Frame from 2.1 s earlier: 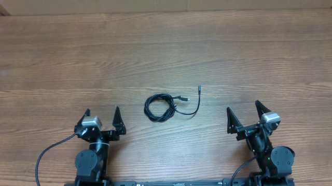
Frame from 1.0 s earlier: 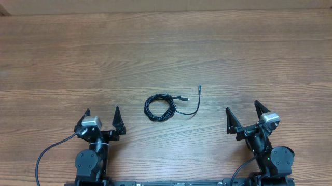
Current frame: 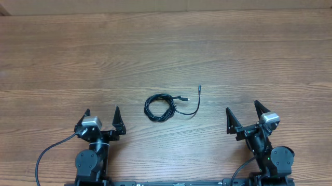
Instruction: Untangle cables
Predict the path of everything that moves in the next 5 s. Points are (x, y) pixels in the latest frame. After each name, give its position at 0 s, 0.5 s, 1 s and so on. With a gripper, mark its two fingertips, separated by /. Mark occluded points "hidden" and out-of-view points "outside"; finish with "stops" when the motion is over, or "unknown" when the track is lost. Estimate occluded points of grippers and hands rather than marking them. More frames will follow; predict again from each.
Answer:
robot's left gripper: (90, 110)/(117, 107) (90, 110)/(117, 107) (91, 110)/(117, 107) (91, 110)/(117, 107) (90, 110)/(117, 107) (91, 110)/(117, 107) (90, 110)/(117, 107) (90, 110)/(117, 107) (78, 104)/(108, 101) (68, 102)/(103, 100) (67, 84)/(106, 89)

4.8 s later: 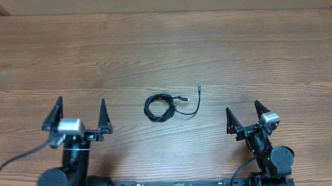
robot's left gripper: (64, 96)/(102, 97) (87, 73)/(120, 80) (106, 80)/(133, 82) (116, 98)/(139, 96) (131, 108)/(133, 108) (135, 108)/(135, 108) (141, 110)/(145, 109) (143, 107)/(149, 107) stops

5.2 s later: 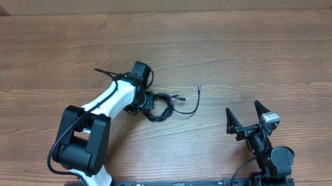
coiled black cable bundle: (165, 106) (167, 106) (169, 103) (169, 103) (169, 103) (169, 103) (170, 103) (172, 104) (174, 106) (174, 107) (174, 111)
robot's left gripper: (143, 109)/(147, 108) (148, 105)/(148, 105) (149, 99)/(151, 99) (150, 98)/(151, 99) (150, 98)/(151, 98) (150, 98)/(151, 98) (150, 98)/(151, 98) (157, 100)/(157, 100) (157, 99)/(158, 100) (157, 100)/(158, 101) (159, 103)/(160, 103)
robot's right gripper: (228, 109)/(254, 102) (218, 117)/(238, 106) (216, 114)/(233, 109) (214, 90)/(233, 97) (216, 93)/(216, 93) (208, 90)/(216, 95) (191, 99)/(199, 106) (190, 98)/(198, 107) (181, 104)/(190, 113) (183, 104)/(195, 108) (183, 116)/(195, 109)

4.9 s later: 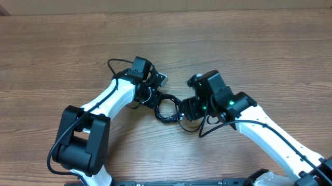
coiled black cable bundle: (174, 111) (175, 112) (175, 112) (176, 111) (177, 110) (177, 108) (182, 107) stops
robot's left gripper: (159, 102)/(159, 103) (160, 103)/(160, 103) (160, 102)/(160, 102) (161, 101)/(161, 101) (162, 101)/(162, 101) (161, 99)/(161, 99) (167, 97)/(167, 98) stops
robot's right gripper: (181, 111)/(194, 105) (182, 120)/(189, 115) (184, 119)/(186, 118) (179, 118)/(180, 118) (175, 124)/(176, 124) (176, 115)/(184, 113) (184, 114)/(189, 113) (172, 116)/(172, 116) (169, 110)/(171, 110) (170, 111)/(180, 110) (187, 102)/(188, 102)

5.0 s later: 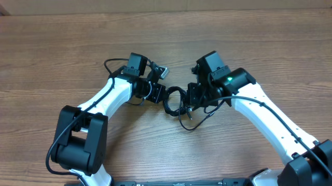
coiled black cable bundle: (181, 105) (181, 105) (181, 105) (181, 105) (181, 105) (181, 105) (181, 106) (181, 106) (180, 108) (175, 115) (170, 125)
robot's left gripper: (167, 96)/(167, 96) (167, 96)/(167, 96) (167, 96)/(167, 96) (166, 96)/(166, 96) (166, 96)/(167, 96) (166, 96)/(166, 96) (168, 97)/(168, 97) (168, 97)/(168, 97) (158, 95)/(167, 97) (161, 95)/(165, 97) (154, 91)/(159, 93)
robot's right gripper: (187, 102)/(188, 102) (185, 103)/(185, 103) (181, 108)/(181, 108) (182, 104)/(182, 104) (194, 101)/(195, 101) (187, 99)/(194, 99) (185, 100)/(191, 100) (188, 101)/(188, 101) (187, 101)/(187, 101) (179, 106)/(179, 106) (176, 119)/(176, 119)

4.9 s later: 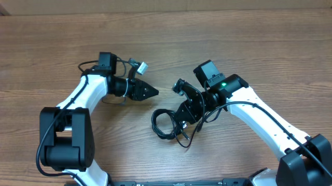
coiled black cable bundle: (170, 126) (168, 121) (173, 108) (185, 95) (187, 95) (182, 103) (175, 111) (167, 119) (162, 125) stops
robot's left gripper: (155, 91)/(159, 93) (153, 93)/(158, 95) (153, 94)/(156, 95) (148, 93)/(153, 93) (146, 93)/(151, 93) (145, 93)/(150, 93) (138, 94)/(145, 93) (138, 96)/(144, 95) (143, 99)/(149, 99) (145, 103)/(152, 103) (150, 105)/(150, 105)
robot's right gripper: (176, 118)/(176, 118) (174, 115)/(174, 115) (178, 103)/(178, 102) (188, 91)/(189, 90) (191, 92)/(192, 92) (182, 101)/(182, 100) (166, 129)/(169, 125) (153, 133)/(158, 126) (150, 126)/(156, 120) (156, 116)/(162, 112) (161, 111)/(167, 110)

